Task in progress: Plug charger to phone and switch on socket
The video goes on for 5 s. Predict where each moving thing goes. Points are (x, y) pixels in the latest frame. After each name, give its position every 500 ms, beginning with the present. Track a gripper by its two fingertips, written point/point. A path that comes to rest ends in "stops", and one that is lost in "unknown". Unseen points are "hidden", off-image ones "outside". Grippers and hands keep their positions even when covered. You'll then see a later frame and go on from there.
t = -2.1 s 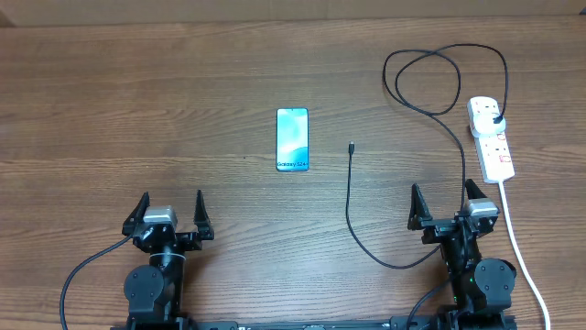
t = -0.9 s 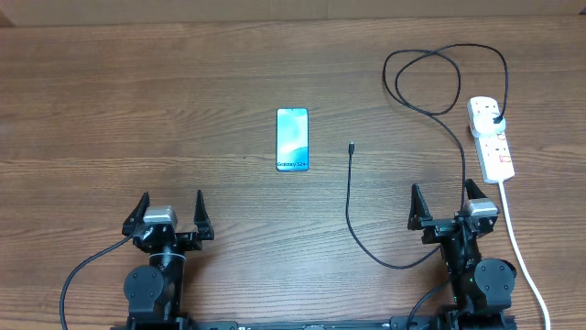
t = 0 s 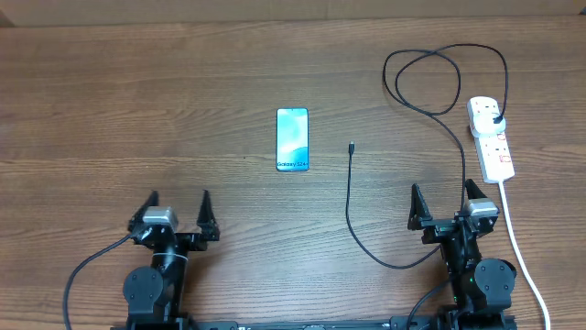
robot's left gripper: (161, 193)/(208, 193) (181, 179)/(207, 204) (154, 170)/(199, 159) (193, 149)/(241, 135) (241, 115)/(290, 109) (262, 131)/(306, 126) (272, 137)/(312, 134) (276, 133)/(316, 130) (272, 142)/(311, 140) stops

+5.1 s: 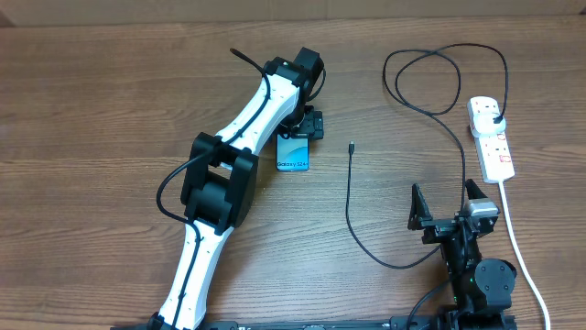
blue-screen Galaxy smartphone: (292, 139) (292, 139) (292, 139) (292, 139) (291, 139) (287, 140) (280, 141) (284, 148) (289, 144) (292, 125) (295, 100)
robot's left gripper: (272, 140)/(311, 138) (273, 140)/(312, 139) (273, 141)/(312, 139) (272, 144)/(310, 143) (275, 143)/(307, 143) (275, 144)/(306, 143) (268, 145)/(299, 143) (270, 156)/(301, 152) (280, 159)/(305, 143) (291, 132)/(304, 105) (294, 112)/(297, 80)

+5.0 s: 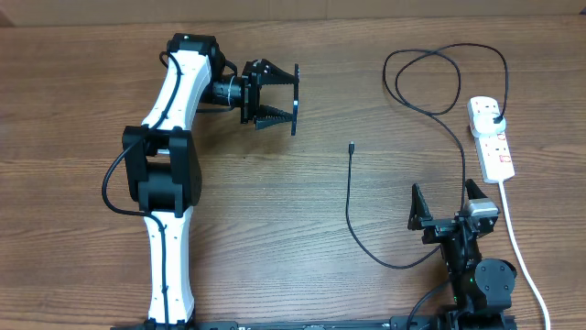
robot's right gripper: (416, 186)/(465, 181) (416, 186)/(465, 181) (390, 200)/(428, 179) (391, 201)/(426, 169) (366, 179)/(362, 148) (310, 158)/(346, 158) (273, 119)/(324, 115) (264, 103)/(316, 104) (277, 96)/(310, 99) (274, 102)/(303, 104) (277, 102)/(301, 103)

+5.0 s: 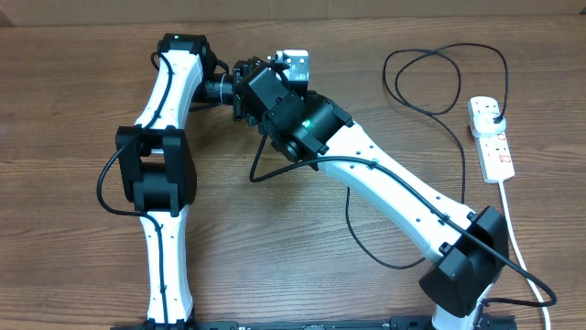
robot's left gripper: (288, 109)/(289, 74) (288, 110)/(289, 74) (288, 110)/(289, 74) (288, 110)/(289, 74) (288, 110)/(289, 74) (286, 110)/(287, 71) (287, 105)/(288, 73) (287, 103)/(288, 76) (287, 98)/(287, 81) (287, 95)/(287, 84) (287, 91)/(287, 90)
robot's right gripper: (277, 102)/(301, 103) (279, 103)/(300, 103) (283, 104)/(296, 104) (285, 104)/(293, 104) (288, 104)/(291, 104) (288, 101)/(288, 101) (301, 98)/(301, 98) (290, 97)/(290, 98) (289, 99)/(289, 101) (288, 99)/(288, 101) (281, 82)/(292, 116)

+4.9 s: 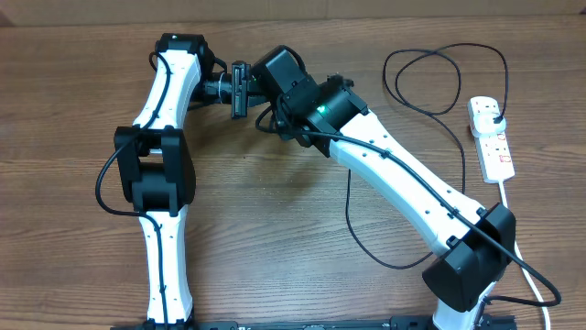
blue-screen Galaxy smartphone: hidden (282, 81) (259, 65) (237, 73) stops
robot's left gripper: (287, 92)/(287, 90) (286, 100)/(286, 100) (258, 76)/(259, 76) (237, 84)/(238, 84) stops
robot's right gripper: (283, 87)/(289, 112) (361, 66)/(399, 103) (363, 126)/(406, 144) (347, 149)/(372, 154) (350, 149)/(370, 152) (339, 152)/(359, 154) (344, 151)/(361, 152) (346, 153)/(357, 153) (350, 153)/(356, 153) stops

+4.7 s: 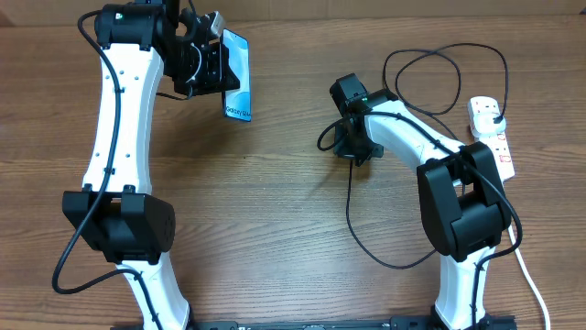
blue-screen Galaxy smartphone: (236, 75) (236, 75) (236, 75) (236, 75) (236, 75) (236, 75) (236, 75) (236, 74) (246, 61) (271, 31) (273, 29)
black charger cable: (428, 147) (428, 147) (428, 147) (428, 147) (428, 148) (428, 148) (428, 148) (427, 148) (424, 145) (416, 140) (411, 144)
robot's left gripper: (236, 85)/(237, 85) (236, 85)/(237, 85) (236, 85)/(237, 85) (236, 85)/(237, 85) (236, 85)/(237, 85) (236, 85)/(237, 85) (236, 85)/(237, 85) (236, 85)/(237, 85) (242, 74)/(243, 74) (273, 30)/(273, 30) (279, 30)/(280, 30)
robot's right gripper: (353, 154)/(357, 154) (353, 153)/(356, 154) (354, 154)/(355, 154) (351, 156)/(360, 157) (352, 159)/(356, 159) (353, 161)/(354, 161) (354, 163)/(354, 163) (353, 162)/(353, 162) (346, 147)/(346, 147) (326, 132)/(326, 132) (323, 116)/(323, 116)

